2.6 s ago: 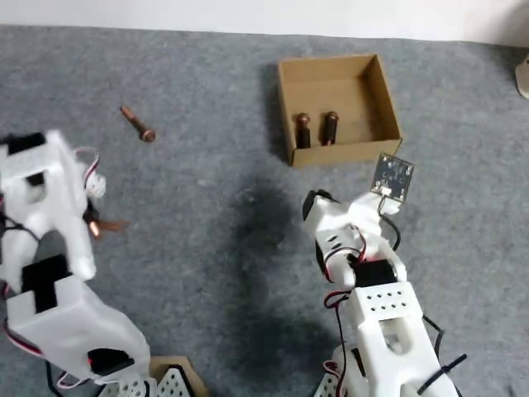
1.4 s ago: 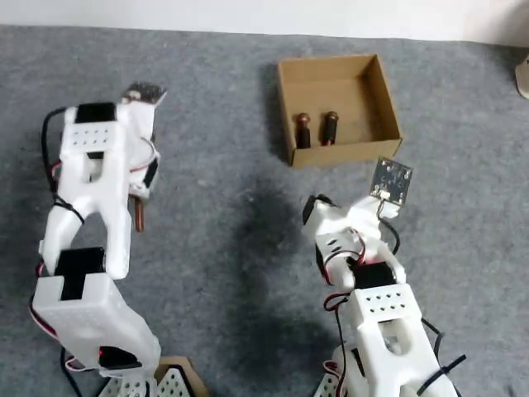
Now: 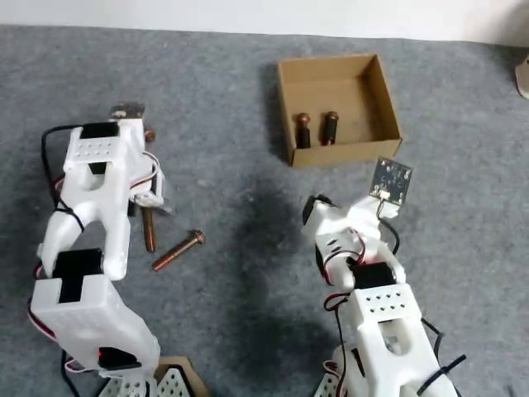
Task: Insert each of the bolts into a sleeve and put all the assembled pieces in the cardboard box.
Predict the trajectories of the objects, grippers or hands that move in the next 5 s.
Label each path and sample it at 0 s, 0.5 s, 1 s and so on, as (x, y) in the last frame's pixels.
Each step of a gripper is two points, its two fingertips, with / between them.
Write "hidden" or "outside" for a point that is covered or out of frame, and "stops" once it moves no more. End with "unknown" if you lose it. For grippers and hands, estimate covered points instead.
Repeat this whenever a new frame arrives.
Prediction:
copper bolt: (148, 225) (148, 225) (148, 225) (159, 213) (181, 192) (196, 173) (210, 144) (246, 145) (276, 163) (273, 166) (271, 185)
black sleeve: (322, 207) (322, 207) (322, 207) (322, 207) (316, 214) (303, 216) (291, 190) (279, 194) (279, 194) hidden (272, 201)
left gripper: (132, 213)/(173, 213) (133, 214)/(161, 214) (137, 213)/(155, 213) (152, 199)/(166, 199) (175, 177)/(189, 176) (188, 158)/(203, 158) (202, 130)/(217, 135) (239, 129)/(255, 129) (270, 149)/(288, 149) (267, 152)/(284, 152) (263, 173)/(281, 173)
right gripper: (312, 198)/(328, 198) (312, 198)/(328, 198) (312, 198)/(328, 198) (312, 198)/(328, 198) (306, 206)/(323, 207) (293, 210)/(311, 209) (279, 187)/(300, 182) (268, 191)/(288, 184) (268, 191)/(289, 185) (266, 193)/(287, 187) (264, 196)/(285, 190)

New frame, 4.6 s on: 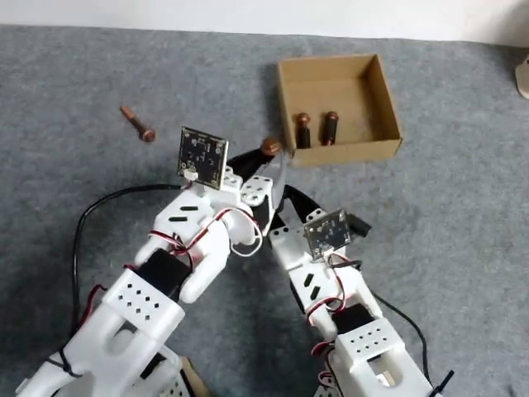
copper bolt: (273, 166) (270, 190) (271, 204) (295, 206) (321, 195) (336, 145) (352, 103) (366, 100) (364, 118) (363, 121) (362, 124)
black sleeve: hidden (272, 201) (272, 204) (295, 206) (318, 206) hidden hidden hidden hidden hidden hidden
left gripper: (266, 153)/(283, 153) (263, 178)/(280, 179) (244, 191)/(284, 195) (217, 194)/(264, 190) (195, 197)/(244, 184) (196, 200)/(244, 189) (196, 202)/(244, 193) (196, 202)/(243, 192) stops
right gripper: (266, 194)/(287, 187) (263, 197)/(284, 191) (262, 198)/(286, 194) (284, 197)/(308, 194) (310, 186)/(333, 184) (326, 141)/(347, 139) (342, 103)/(362, 102) (356, 101)/(378, 101) (354, 111)/(384, 113) (357, 131)/(389, 133) (361, 151)/(393, 153)

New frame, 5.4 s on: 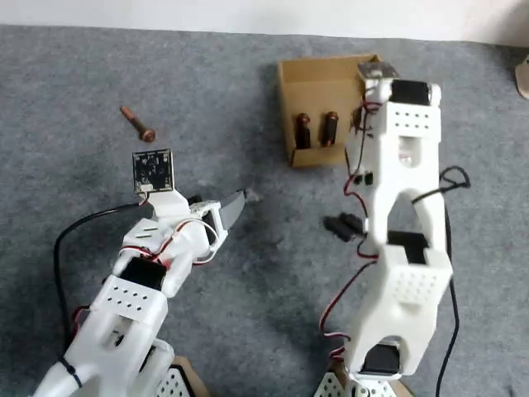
black sleeve: (356, 224) hidden hidden hidden hidden hidden hidden hidden hidden (320, 206) (319, 210)
black sleeve: (338, 228) (338, 228) (338, 228) (338, 228) (336, 226) (332, 223) (329, 220) (324, 220) (321, 221) hidden hidden
left gripper: (198, 197)/(246, 190) (198, 197)/(232, 191) (198, 197)/(218, 193) (198, 197)/(218, 193) (198, 197)/(218, 193) (198, 197)/(218, 193) (198, 197)/(218, 193) (198, 194)/(218, 190) (192, 196)/(211, 192) (159, 215)/(177, 215) (146, 237)/(161, 247)
right gripper: (364, 167)/(397, 170) (356, 199)/(386, 191) (349, 231)/(376, 213) (347, 232)/(372, 213) (340, 232)/(367, 212) (339, 230)/(362, 213) (339, 227)/(358, 214) (338, 225)/(357, 216) (333, 221)/(352, 215) (309, 212)/(328, 203) (308, 213)/(328, 207)

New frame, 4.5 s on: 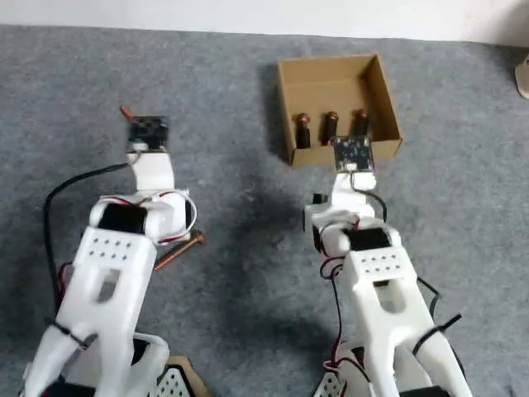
copper bolt: (179, 250) (179, 250) (179, 250) hidden hidden (192, 253) (193, 248) (220, 192) (231, 147) (249, 126) (279, 138)
black sleeve: (320, 206) (319, 210) (319, 214) (319, 216) (319, 215) (320, 214) (310, 212) (296, 213) (289, 184) stops
left gripper: (159, 215)/(177, 215) (146, 237)/(161, 247) (160, 240)/(174, 252) (172, 241)/(186, 259) (179, 242)/(192, 257) (185, 244)/(197, 255) (190, 235)/(203, 242) (214, 179)/(229, 182) (223, 130)/(240, 130) (234, 110)/(250, 106) (266, 119)/(283, 116)
right gripper: (309, 212)/(328, 203) (308, 213)/(328, 207) (308, 214)/(328, 209) (308, 215)/(328, 211) (309, 214)/(329, 211) (309, 214)/(329, 210) (301, 216)/(321, 213) (288, 218)/(308, 211) (279, 189)/(299, 181) stops

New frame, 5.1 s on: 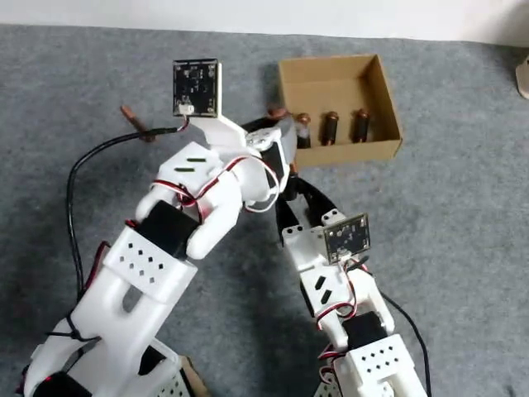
copper bolt: (361, 126) (361, 126) (361, 126) (361, 126) (361, 126) hidden hidden hidden hidden (345, 127) (326, 127)
copper bolt: (285, 141) (288, 149) (286, 175) (289, 194) (302, 202) (323, 167) (337, 133) (346, 117) (356, 101) hidden hidden
black sleeve: (361, 128) (361, 128) (361, 128) (361, 128) (361, 128) hidden hidden hidden hidden (345, 129) (326, 127)
black sleeve: (289, 184) (289, 184) (288, 191) (288, 191) (302, 201) (323, 168) (337, 134) (346, 118) (356, 102) hidden hidden
copper bolt in black sleeve: (331, 128) (331, 128) (331, 128) (331, 128) (331, 128) (331, 128) (331, 128) (331, 128) (331, 128) (331, 128) (313, 129)
left gripper: (272, 121)/(290, 117) (275, 132)/(293, 129) (276, 164)/(293, 165) (254, 189)/(306, 203) (207, 204)/(251, 211) (182, 217)/(207, 217) (181, 222)/(201, 220) (182, 223)/(202, 221) stops
right gripper: (279, 189)/(299, 181) (279, 189)/(299, 181) (279, 194)/(299, 187) (279, 192)/(300, 186) (291, 201)/(313, 196) (313, 168)/(334, 164) (327, 135)/(347, 132) (337, 120)/(357, 118) (347, 104)/(367, 103) (351, 113)/(375, 113) (346, 145)/(386, 147)

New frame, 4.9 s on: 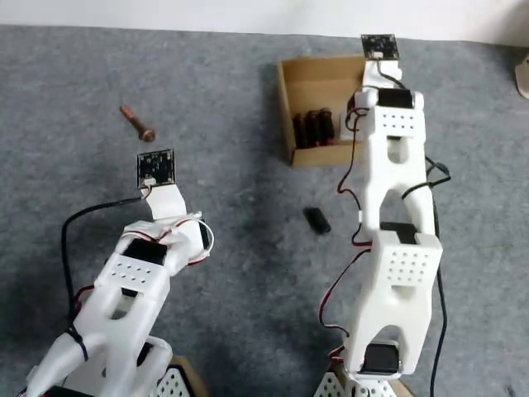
right gripper: (347, 135)/(386, 136) (343, 187)/(388, 187) (337, 218)/(383, 216) (332, 227)/(379, 228) (331, 228)/(379, 230) (331, 228)/(379, 230) (331, 228)/(379, 230) (329, 229)/(376, 230) (323, 230)/(365, 228) (316, 232)/(352, 226) (307, 233)/(336, 223)

